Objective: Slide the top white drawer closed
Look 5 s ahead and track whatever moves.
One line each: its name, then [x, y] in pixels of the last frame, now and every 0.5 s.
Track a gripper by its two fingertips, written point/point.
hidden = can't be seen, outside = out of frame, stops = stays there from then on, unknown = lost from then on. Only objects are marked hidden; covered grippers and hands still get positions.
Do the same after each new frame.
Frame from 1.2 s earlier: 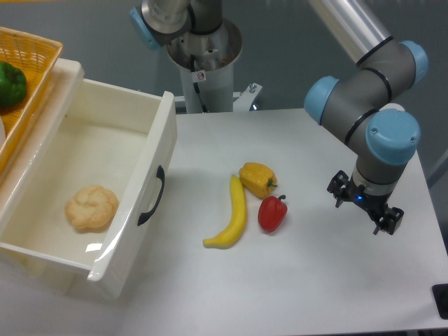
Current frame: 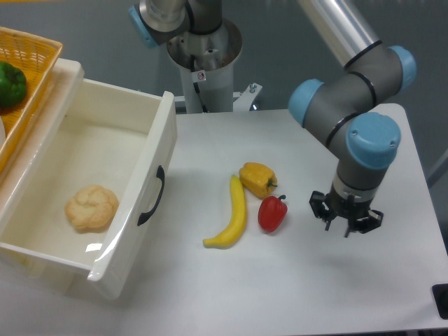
white drawer with black handle: [94, 185] [94, 185] [94, 185] [94, 185] [94, 185] [94, 185] [93, 184] [88, 182] [78, 179] [68, 177] [58, 175]
round bread roll: [92, 208] [92, 208] [92, 208] [92, 208] [92, 208] [92, 208] [91, 208] [87, 206] [79, 203] [69, 201] [59, 199]
gripper: [346, 232]/[327, 227] [309, 240]/[298, 238] [272, 242]/[272, 242] [231, 232]/[231, 232] [186, 213]/[186, 213] [169, 206]/[169, 206] [165, 204]/[165, 204] [156, 202]/[156, 202] [147, 196]/[147, 196] [137, 194]/[137, 194] [126, 192]/[126, 192]

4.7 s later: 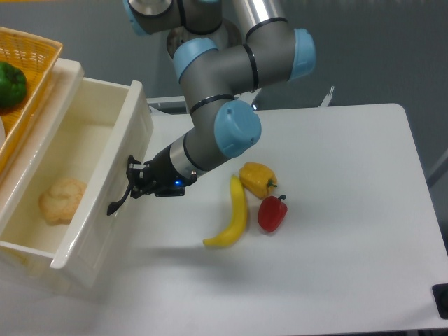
white drawer with black handle: [64, 176] [54, 174] [43, 172] [33, 171] [24, 170] [16, 168] [11, 169] stops
round bread roll: [65, 201] [55, 199] [44, 197] hidden hidden hidden hidden hidden hidden hidden hidden
gripper: [135, 194]/[135, 194] [124, 190]/[124, 190] [114, 188]/[114, 188] [102, 187]/[102, 187] [90, 186]/[90, 186] [83, 184]/[83, 184] [74, 189]/[74, 189] [136, 202]/[121, 197] [240, 203]/[226, 202] [309, 200]/[290, 202] [348, 200]/[311, 206]

